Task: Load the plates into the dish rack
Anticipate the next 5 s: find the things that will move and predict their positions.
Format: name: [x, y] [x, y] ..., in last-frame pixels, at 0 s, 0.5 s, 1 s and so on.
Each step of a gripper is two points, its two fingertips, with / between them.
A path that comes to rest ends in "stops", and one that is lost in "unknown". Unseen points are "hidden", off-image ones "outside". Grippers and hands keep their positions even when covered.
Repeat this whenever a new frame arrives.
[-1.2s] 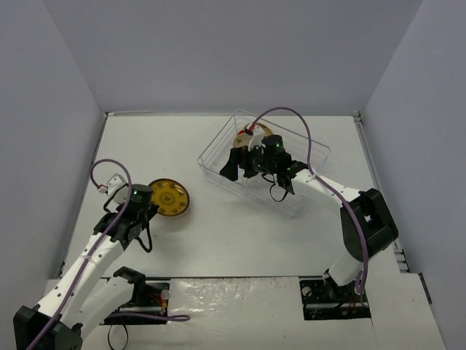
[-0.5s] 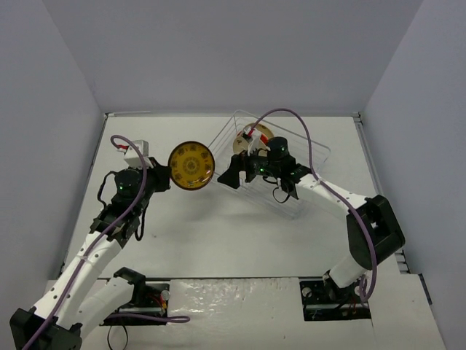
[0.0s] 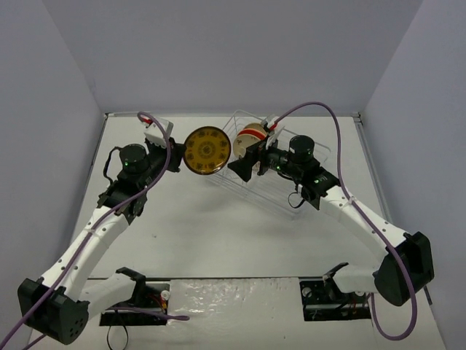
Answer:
yellow patterned plate with dark rim: [207, 150] [221, 150] [222, 150] [228, 143] [245, 133] [245, 142] [246, 146] [247, 152] stops
robot's left gripper: [184, 145]/[186, 146] [199, 142]/[200, 142] [202, 141]/[203, 141] [182, 129]/[207, 141] [123, 160]/[152, 148] [116, 176]/[144, 161] [115, 177]/[142, 162] [114, 178]/[142, 164] [116, 181]/[144, 167] [121, 177]/[148, 164] [130, 173]/[158, 162]
robot's right gripper: [229, 164]/[246, 149] [228, 164]/[245, 150] [231, 156]/[234, 151] [238, 147]/[240, 146] [257, 137]/[259, 135] [259, 144]/[261, 142] [257, 149]/[259, 147] [253, 154]/[261, 147] [253, 139]/[279, 128] [319, 153]/[344, 166] [333, 150]/[357, 167]

